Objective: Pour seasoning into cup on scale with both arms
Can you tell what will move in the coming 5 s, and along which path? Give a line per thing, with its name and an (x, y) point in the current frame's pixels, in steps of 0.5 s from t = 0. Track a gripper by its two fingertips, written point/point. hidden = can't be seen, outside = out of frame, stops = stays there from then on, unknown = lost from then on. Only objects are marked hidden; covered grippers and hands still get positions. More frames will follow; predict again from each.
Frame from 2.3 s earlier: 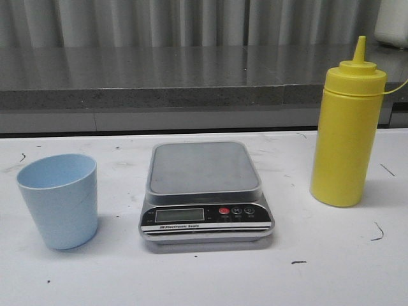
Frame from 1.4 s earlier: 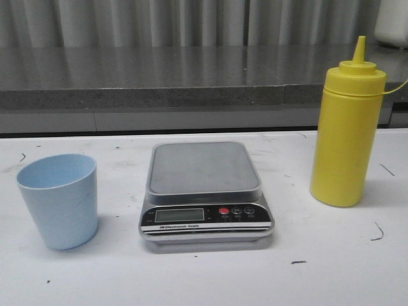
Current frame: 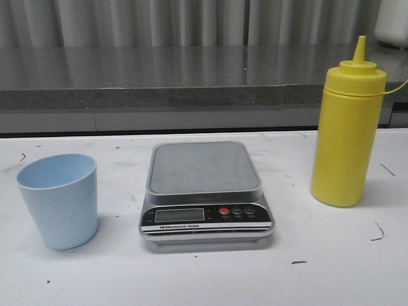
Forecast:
light blue plastic cup: (61, 200) (61, 200) (61, 200) (61, 200) (61, 200) (57, 184) (101, 105) (146, 118) (190, 131) (205, 135) (205, 135)
robot's left gripper: outside outside outside (52, 149)/(90, 158) (62, 203)/(95, 214) (78, 197)/(80, 198) (132, 103)/(134, 103) (225, 133)/(227, 134) (219, 136)/(233, 142) (216, 109)/(242, 117) (225, 83)/(225, 83)

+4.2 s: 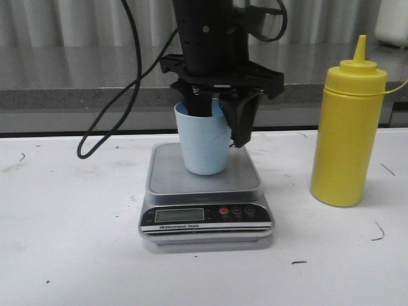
robot's left gripper: (211, 133)/(240, 144) (222, 103)/(233, 107) (221, 70)/(221, 71) (91, 57)/(92, 57) outside outside stops
robot's right gripper: outside outside outside outside outside outside outside (401, 145)/outside (358, 174)/(406, 173) (345, 167)/(390, 169) (319, 151)/(360, 152)

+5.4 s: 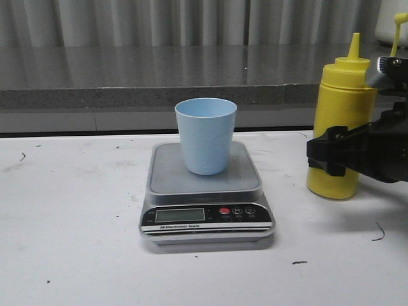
yellow squeeze bottle: (341, 126) (341, 125) (343, 103) (334, 66) (315, 46) (308, 26) (302, 28) (310, 29) (320, 31) (330, 32) (334, 69)
robot's right gripper: (312, 155)/(352, 156) (310, 152)/(347, 153) (311, 141)/(348, 140) (316, 101)/(351, 80) (315, 83)/(333, 45) (313, 46)/(319, 2) (307, 44)/(302, 0) (294, 36)/outside (312, 32)/(351, 32) (302, 49)/(342, 50) (317, 119)/(360, 120)

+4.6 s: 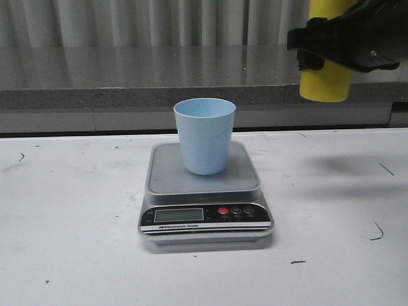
yellow squeeze bottle: (331, 32) (334, 75) (338, 117) (339, 125) (339, 125) (340, 128) stops
robot's right gripper: (302, 54)/(342, 55) (319, 126)/(362, 127) (307, 151)/(349, 152) (307, 150)/(348, 151) (303, 150)/(352, 151) (316, 159)/(367, 155) (348, 199)/(401, 196) outside outside outside outside

